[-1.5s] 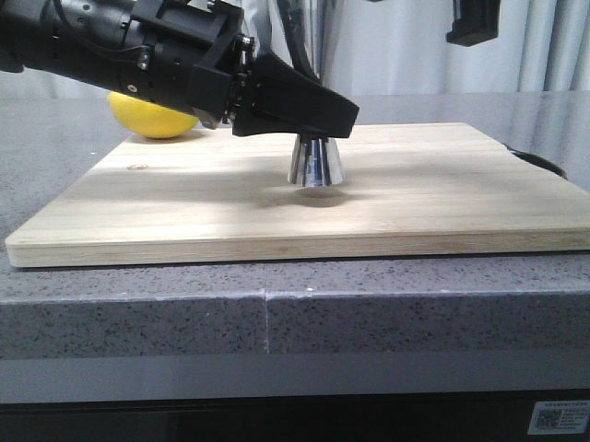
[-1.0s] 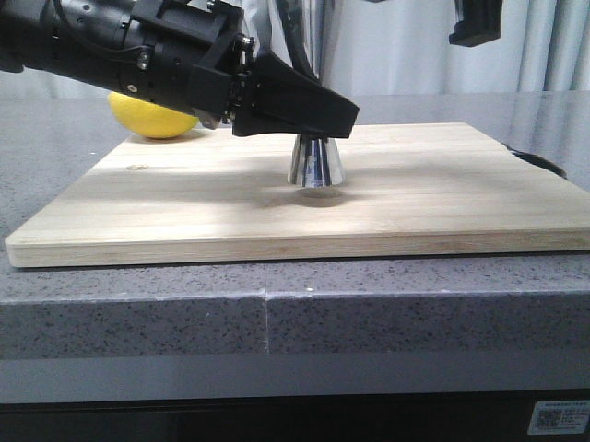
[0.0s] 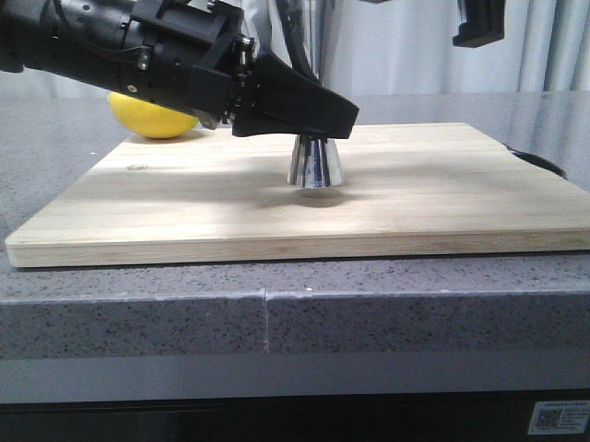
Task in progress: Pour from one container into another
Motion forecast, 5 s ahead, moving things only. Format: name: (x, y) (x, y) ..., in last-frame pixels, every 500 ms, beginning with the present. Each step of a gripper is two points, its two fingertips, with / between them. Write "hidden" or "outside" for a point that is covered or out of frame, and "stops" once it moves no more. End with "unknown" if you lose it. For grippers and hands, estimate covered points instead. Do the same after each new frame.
robot's right gripper: outside outside outside outside outside outside outside outside outside outside (389, 25)/(425, 13)

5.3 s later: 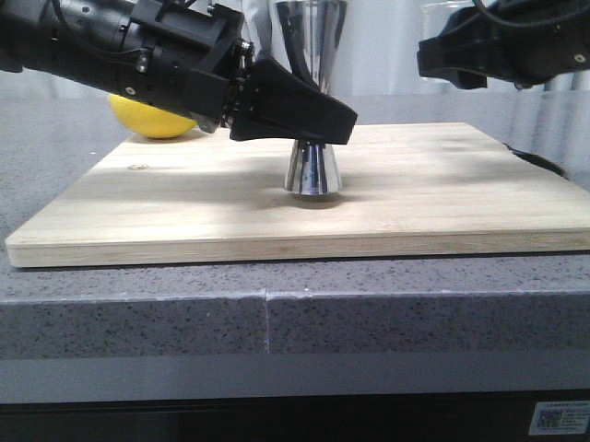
small clear glass beaker: (446, 42) (445, 63) (444, 83) (442, 103) (438, 112) (434, 112) (433, 111) (431, 112) (431, 112) (423, 111) (415, 110)
robot's right gripper: (424, 60)/(461, 50) (416, 91)/(452, 84) (424, 117)/(458, 111) (418, 115)/(452, 109) (414, 126)/(447, 118) (410, 128)/(442, 120) (408, 126)/(441, 119) (409, 128)/(441, 121) (408, 129)/(444, 121) (414, 112)/(451, 104) (414, 86)/(453, 76)

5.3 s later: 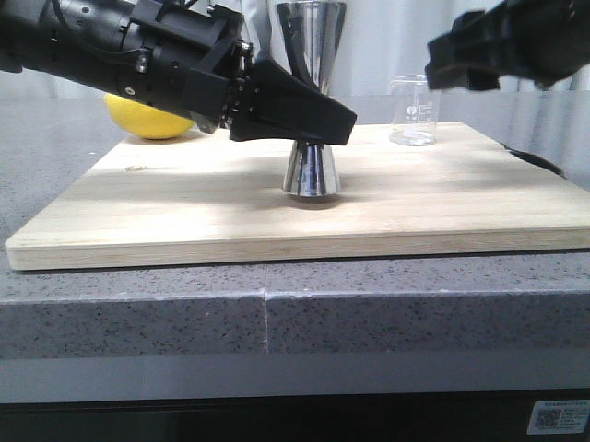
steel double-cone jigger: (312, 99) (312, 97) (303, 80) (242, 70) (242, 70) (227, 69) (229, 71) stops
robot's left gripper: (345, 123)/(347, 126) (346, 120)/(347, 123) (337, 101)/(338, 105) (272, 91)/(273, 93) (269, 90)/(270, 93) (256, 88)/(257, 91) stops
robot's right gripper: (434, 73)/(475, 62) outside outside outside stops

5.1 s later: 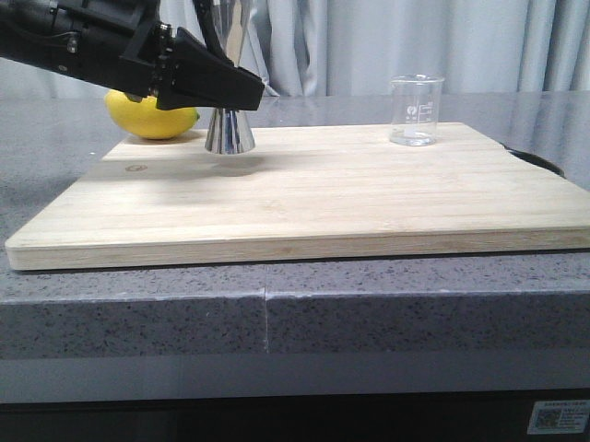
steel double-cone jigger: (228, 74) (228, 83) (228, 91) (229, 92) (230, 87) (230, 88) (230, 88) (230, 89) (228, 94) stops
robot's left gripper: (255, 90)/(255, 93) (254, 92)/(255, 96) (254, 95)/(255, 99) (257, 108)/(258, 112) (258, 104)/(259, 109) (258, 104)/(259, 109) (259, 103)/(259, 107) (258, 105)/(259, 109) (257, 109)/(258, 114) (256, 114)/(257, 118) (256, 114)/(257, 119)

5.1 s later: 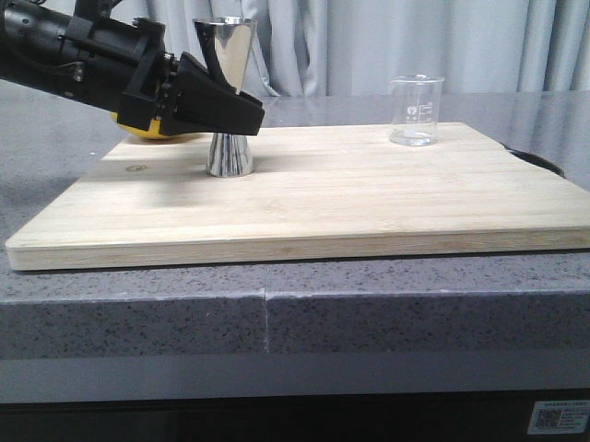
robot's left gripper: (256, 114)/(257, 119) (256, 114)/(257, 119) (256, 114)/(257, 119) (256, 115)/(257, 119) (256, 115)/(256, 120) (256, 115)/(257, 119) (256, 115)/(257, 119) (256, 117)/(256, 121) (255, 120)/(255, 125) (254, 118)/(256, 127) (242, 118)/(244, 124)

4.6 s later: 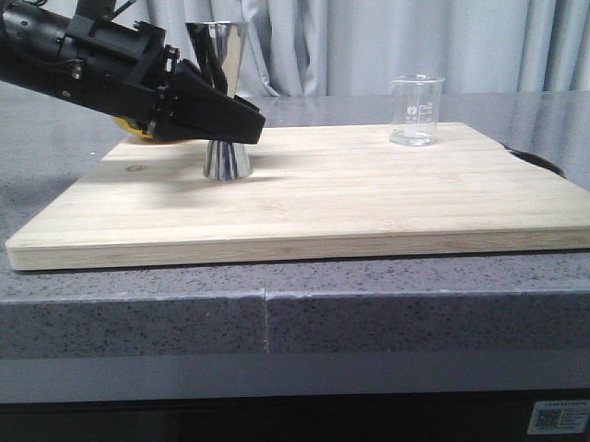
robot's left gripper: (254, 118)/(256, 127) (233, 120)/(235, 127) (219, 99)/(217, 105) (190, 96)/(189, 99) (142, 67)/(140, 69) outside outside outside outside outside outside

